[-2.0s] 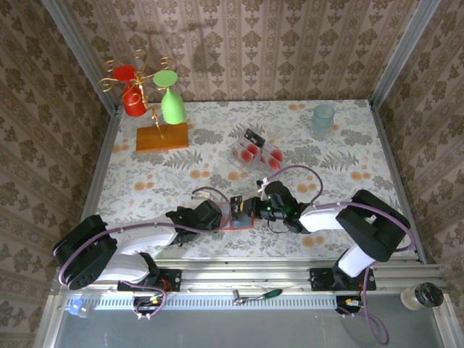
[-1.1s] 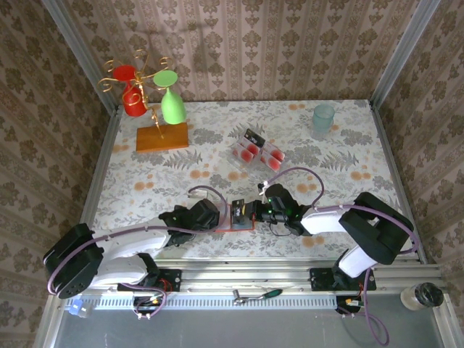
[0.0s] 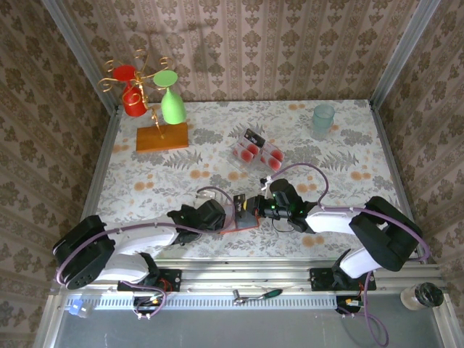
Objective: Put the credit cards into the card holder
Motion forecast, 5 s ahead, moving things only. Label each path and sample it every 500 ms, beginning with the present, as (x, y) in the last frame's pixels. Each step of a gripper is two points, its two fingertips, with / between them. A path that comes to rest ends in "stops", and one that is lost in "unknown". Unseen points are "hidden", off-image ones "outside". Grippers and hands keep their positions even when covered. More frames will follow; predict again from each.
black VIP card: (240, 206) (240, 208) (241, 209) (240, 211) (240, 213) (241, 215) (241, 216) (238, 217) (236, 217) (233, 217) (230, 217)
robot's right gripper: (245, 204)/(245, 205) (244, 204)/(244, 204) (246, 208)/(246, 208) (245, 210)/(245, 210) (245, 211)/(246, 211) (247, 213)/(247, 213) (247, 216)/(248, 216) (242, 216)/(242, 216) (241, 211)/(247, 211) (241, 216)/(243, 216) (234, 218)/(235, 218)

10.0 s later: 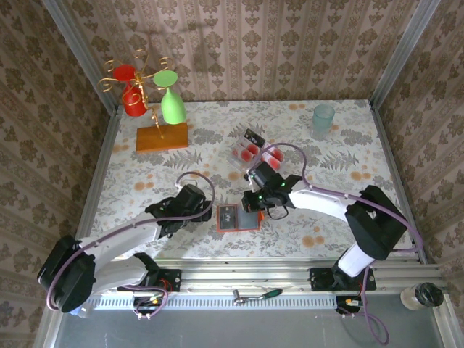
robot's left gripper: (179, 204)/(205, 206) (199, 202)/(224, 206) (213, 205)/(237, 213) (215, 205)/(239, 212) (215, 209)/(236, 215) (216, 209)/(236, 215) (216, 209)/(236, 215) (212, 206)/(234, 212) (184, 202)/(208, 204) (177, 208)/(202, 209) (181, 209)/(205, 210)
robot's right gripper: (244, 206)/(245, 206) (253, 204)/(254, 204) (253, 208)/(253, 208) (248, 209)/(249, 209) (246, 209)/(247, 209) (243, 206)/(250, 206) (242, 208)/(248, 209) (238, 208)/(244, 209) (216, 208)/(225, 208) (214, 212)/(223, 212) (225, 207)/(228, 207)

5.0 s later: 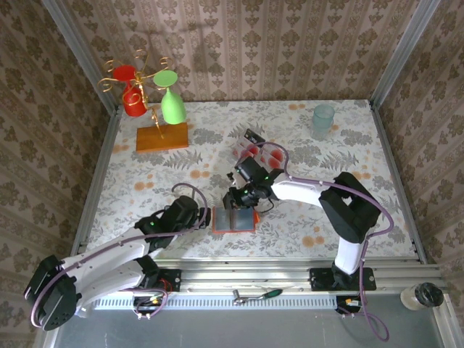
robot's right gripper: (225, 206)/(229, 206) (256, 146)/(265, 145) (270, 154)/(277, 152) (271, 155)/(275, 154) (270, 155)/(271, 155) (269, 151)/(269, 151) (269, 154)/(269, 154) stops

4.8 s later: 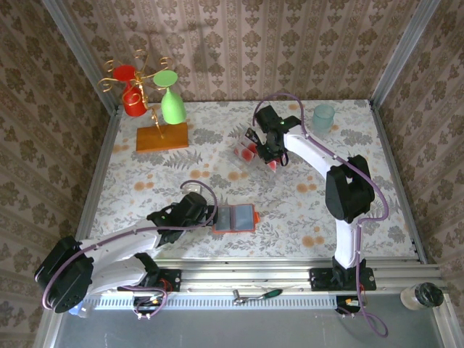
white card with red circles: (270, 162) (269, 161) (267, 162) (257, 188) (249, 198) (240, 208) (236, 213) stops
robot's left gripper: (187, 206)/(212, 208) (187, 207)/(212, 209) (187, 206)/(212, 208) (190, 207)/(215, 211) (194, 207)/(219, 214) (190, 211)/(215, 217) stops
robot's right gripper: (267, 156)/(270, 155) (268, 155)/(269, 155) (267, 147)/(267, 146) (262, 190)/(263, 190) (253, 203)/(253, 203) (244, 206)/(245, 206) (240, 208)/(240, 209) stops

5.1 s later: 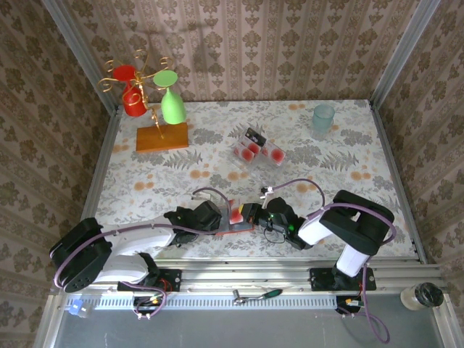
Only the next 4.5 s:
robot's right gripper: (240, 207)/(241, 207) (240, 208)/(240, 208) (238, 205)/(239, 206) (238, 207)/(239, 207) (239, 208)/(239, 208) (237, 210)/(238, 210) (238, 214)/(239, 214) (239, 215)/(239, 215) (237, 215)/(237, 215) (231, 213)/(238, 214)

